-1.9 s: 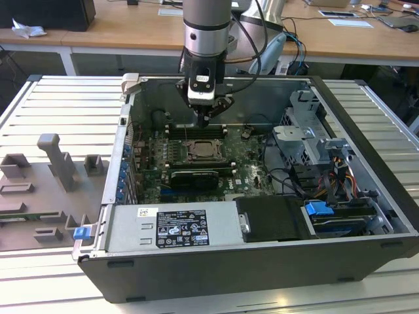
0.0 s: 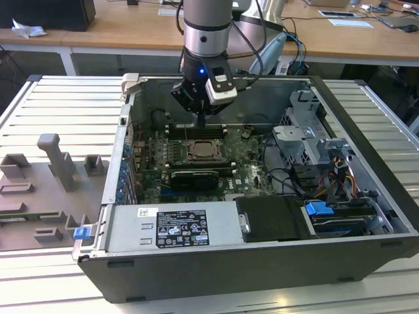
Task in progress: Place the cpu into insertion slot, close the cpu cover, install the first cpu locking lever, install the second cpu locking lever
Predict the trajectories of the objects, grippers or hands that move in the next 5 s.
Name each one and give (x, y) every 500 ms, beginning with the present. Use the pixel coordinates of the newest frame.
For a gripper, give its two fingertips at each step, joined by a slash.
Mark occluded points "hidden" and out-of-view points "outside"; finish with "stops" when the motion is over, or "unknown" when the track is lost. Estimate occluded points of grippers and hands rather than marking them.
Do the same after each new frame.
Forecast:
gripper: (202, 126)/(201, 126) (201, 126)/(201, 126) (201, 126)/(200, 126) (200, 126)/(200, 126) (199, 126)/(199, 126) (195, 126)/(195, 126) (190, 126)/(189, 126) (182, 126)/(182, 126) (182, 126)/(181, 126) (182, 125)/(182, 125) (186, 126)/(185, 126)

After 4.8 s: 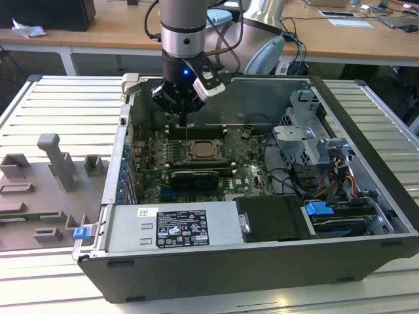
metal CPU locking lever: (187, 133) (198, 134) stops
gripper: (184, 125)/(184, 126) (187, 126)/(186, 126) (188, 126)/(188, 126) (191, 126)/(191, 126) (194, 126)/(194, 126) (195, 125)/(195, 125) (196, 128)/(196, 128) (196, 127)/(196, 127) (198, 128)/(197, 128) (200, 129)/(200, 129) (203, 130)/(202, 130)

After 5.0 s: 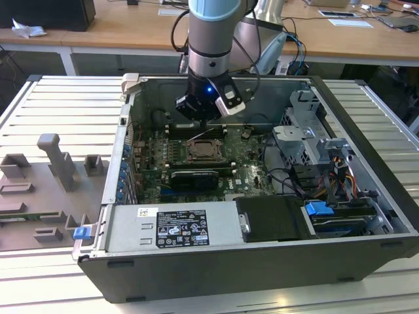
gripper: (203, 130)/(202, 130) (206, 131)/(206, 131) (207, 132)/(207, 132) (208, 135)/(208, 135) (209, 137)/(209, 137) (209, 138)/(209, 138) stops

